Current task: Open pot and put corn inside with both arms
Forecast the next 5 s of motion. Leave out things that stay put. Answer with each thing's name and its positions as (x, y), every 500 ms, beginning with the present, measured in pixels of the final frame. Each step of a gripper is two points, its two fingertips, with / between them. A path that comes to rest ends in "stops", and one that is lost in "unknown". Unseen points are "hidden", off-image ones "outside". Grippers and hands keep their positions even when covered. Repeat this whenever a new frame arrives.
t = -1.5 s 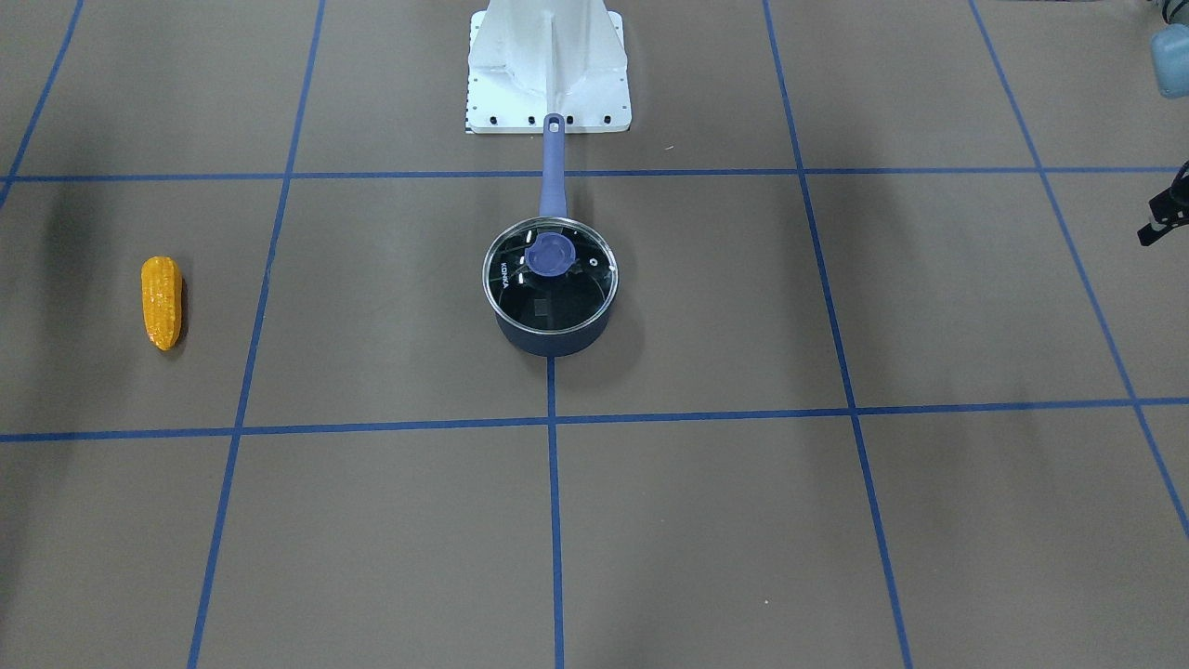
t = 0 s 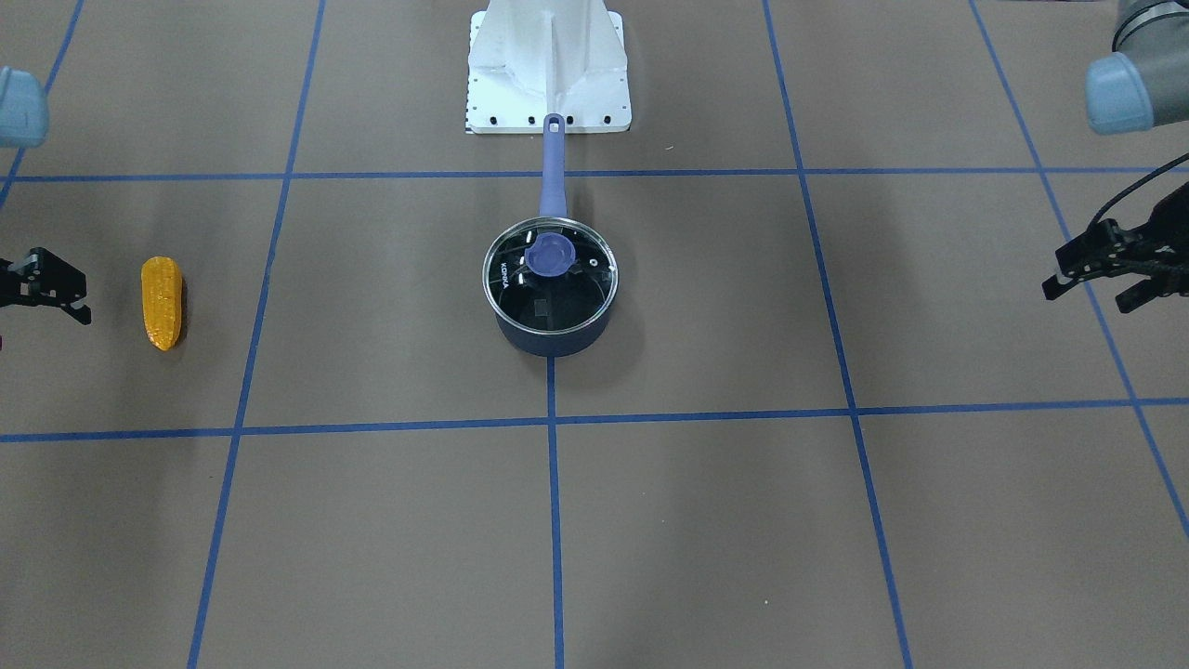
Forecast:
yellow corn cob: (162, 303) (162, 303) (162, 303) (162, 303) (162, 303) (162, 303) (163, 304) (166, 306) (174, 313) (185, 325) (198, 331)
robot's left gripper: (1066, 319)/(996, 307) (959, 329)/(877, 322) (824, 307)/(742, 311) (720, 282)/(639, 292) (688, 274)/(607, 284) (684, 274)/(604, 284) (685, 274)/(605, 284) (686, 275)/(606, 284) (687, 277)/(607, 286) (660, 270)/(580, 278) (613, 265)/(535, 267)
robot's right gripper: (96, 319)/(15, 345) (132, 305)/(56, 332) (152, 300)/(79, 324) (182, 298)/(114, 319) (178, 287)/(112, 309) (181, 286)/(124, 306) (189, 286)/(134, 307) (185, 291)/(150, 305) (181, 294)/(150, 306) (194, 308)/(162, 321) (233, 315)/(198, 328)

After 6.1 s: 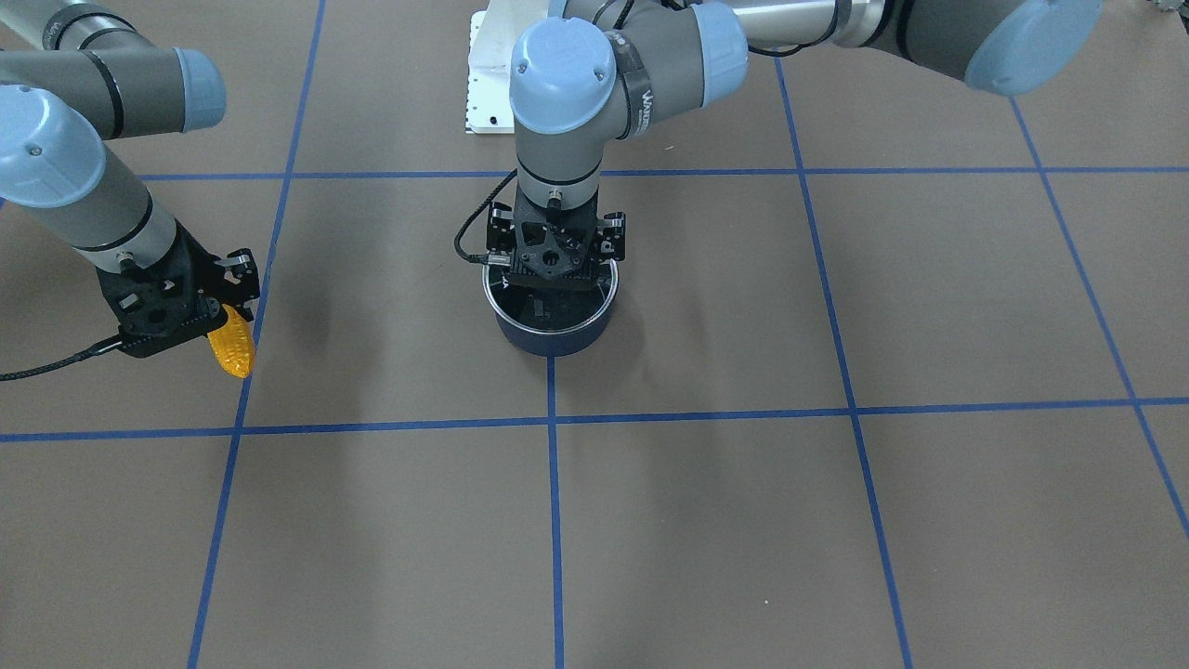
yellow corn cob: (227, 338) (227, 339) (227, 340) (227, 340) (227, 341) (227, 342) (229, 342) (239, 340) (271, 331) (359, 304) (445, 278)
glass lid with blue knob: (550, 275) (550, 275) (550, 275) (550, 275) (550, 275) (549, 276) (548, 276) (549, 272) (564, 274) (616, 290) (668, 305)
robot's left gripper: (588, 278)/(517, 271) (584, 280)/(520, 273) (579, 279)/(526, 273) (578, 275)/(524, 270) (579, 273)/(520, 267) (573, 266)/(518, 261) (571, 265)/(523, 261) (570, 261)/(522, 256) (579, 257)/(530, 251) (614, 276)/(564, 269) (698, 292)/(647, 282)
robot's right gripper: (248, 318)/(212, 332) (247, 318)/(212, 332) (247, 319)/(211, 332) (246, 319)/(210, 333) (246, 320)/(210, 334) (245, 320)/(210, 334) (247, 320)/(212, 334) (249, 320)/(214, 334) (278, 316)/(243, 331) (353, 296)/(321, 312) (461, 259)/(431, 277)

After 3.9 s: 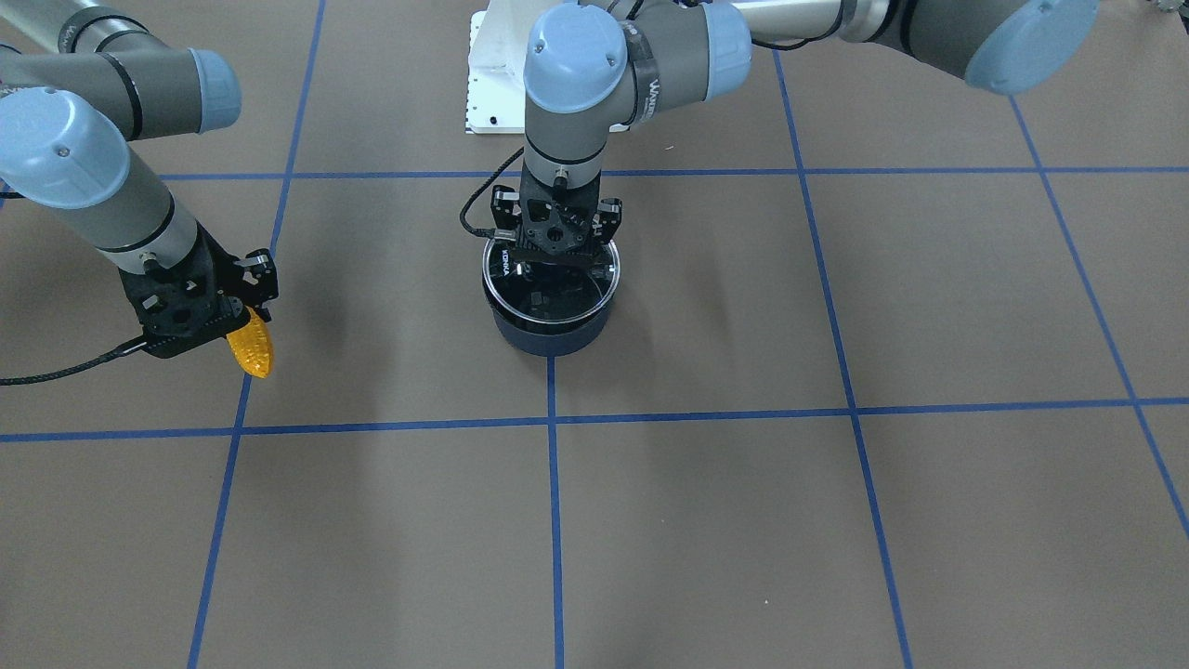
yellow corn cob: (247, 338) (335, 311) (422, 284) (500, 275) (541, 276) (534, 286) (526, 297) stops
glass lid with blue knob: (550, 269) (602, 285) (654, 301) (701, 311) (752, 318) (811, 323) (869, 329) (895, 318) (918, 307) (912, 304) (907, 301)
robot's left gripper: (576, 256)/(528, 250) (597, 271)/(546, 263) (679, 289)/(628, 280) (735, 298)/(683, 287) (773, 311)/(722, 298) (844, 327)/(793, 313) (902, 324)/(854, 308) (942, 305)/(896, 291) (947, 298)/(901, 285) stops
robot's right gripper: (265, 318)/(230, 333) (324, 304)/(291, 321) (435, 267)/(404, 284) (524, 256)/(496, 274) (556, 243)/(519, 269) (561, 227)/(503, 268) (521, 248)/(458, 288) (503, 259)/(439, 298) (444, 288)/(378, 331) (379, 316)/(309, 357) (328, 329)/(256, 367)

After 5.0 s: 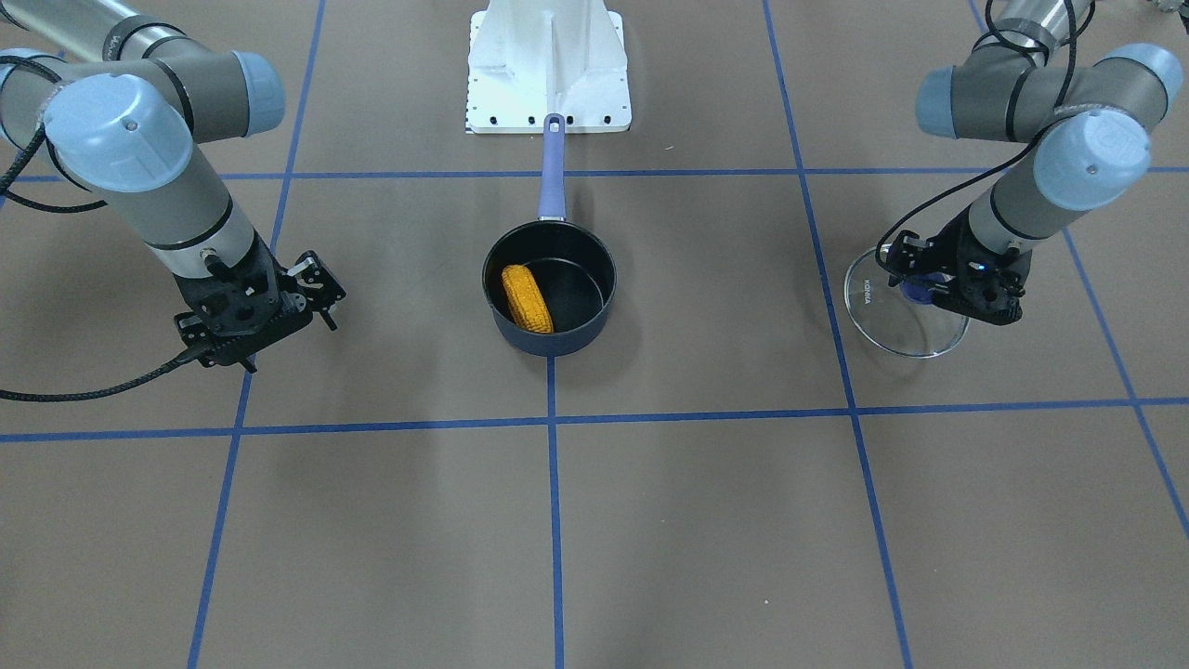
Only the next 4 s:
robot's left gripper: (938, 296)/(894, 283) (940, 300)/(896, 287) (941, 302)/(898, 290) (936, 303)/(892, 290) (943, 302)/(882, 283) (1003, 316)/(935, 296) (1147, 319)/(1069, 297) outside/(1182, 285) outside
robot's right gripper: (329, 329)/(257, 367) (321, 331)/(249, 370) (320, 331)/(249, 370) (320, 331)/(249, 370) (317, 333)/(245, 372) (263, 350)/(180, 387) (129, 351)/(35, 384) outside outside

